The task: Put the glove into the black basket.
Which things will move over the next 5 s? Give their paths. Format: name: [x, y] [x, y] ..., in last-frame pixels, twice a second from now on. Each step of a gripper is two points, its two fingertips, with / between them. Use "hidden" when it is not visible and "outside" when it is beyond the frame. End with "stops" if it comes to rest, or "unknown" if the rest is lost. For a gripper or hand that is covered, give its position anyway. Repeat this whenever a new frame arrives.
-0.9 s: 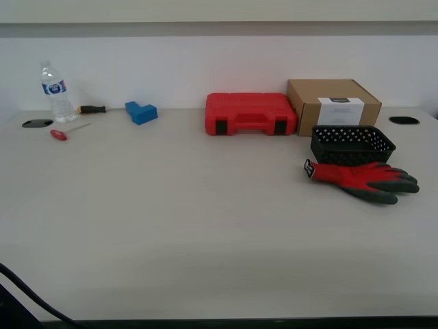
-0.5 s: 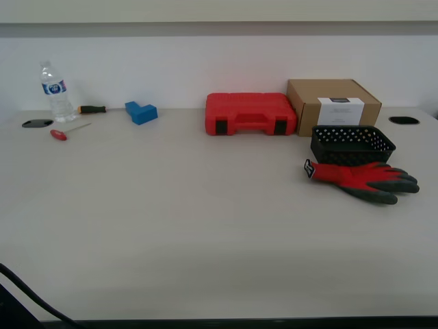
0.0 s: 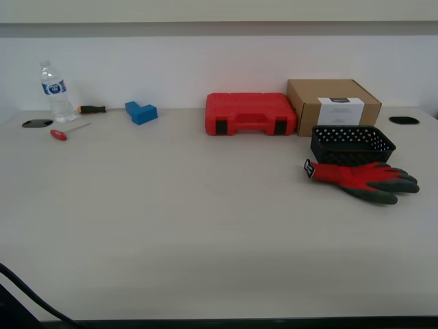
red and black work glove: [364, 180] [364, 180] [364, 180] [364, 180] [364, 180] [364, 180] [363, 175] [360, 164] [357, 153] [354, 125] [351, 112]
black robot gripper: outside outside outside outside [378, 138]/[395, 143] [385, 152]/[405, 155] [388, 158]/[407, 160] [383, 149]/[397, 152] [379, 139]/[386, 143] [378, 110]/[381, 114] [372, 96]/[375, 100]

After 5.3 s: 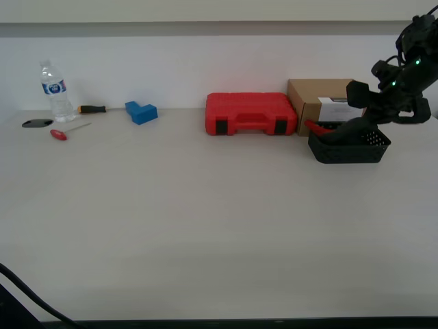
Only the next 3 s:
black robot gripper: [361, 119]/[363, 123] [353, 121]/[358, 126] [347, 98]/[358, 102] [349, 81]/[360, 85] stops

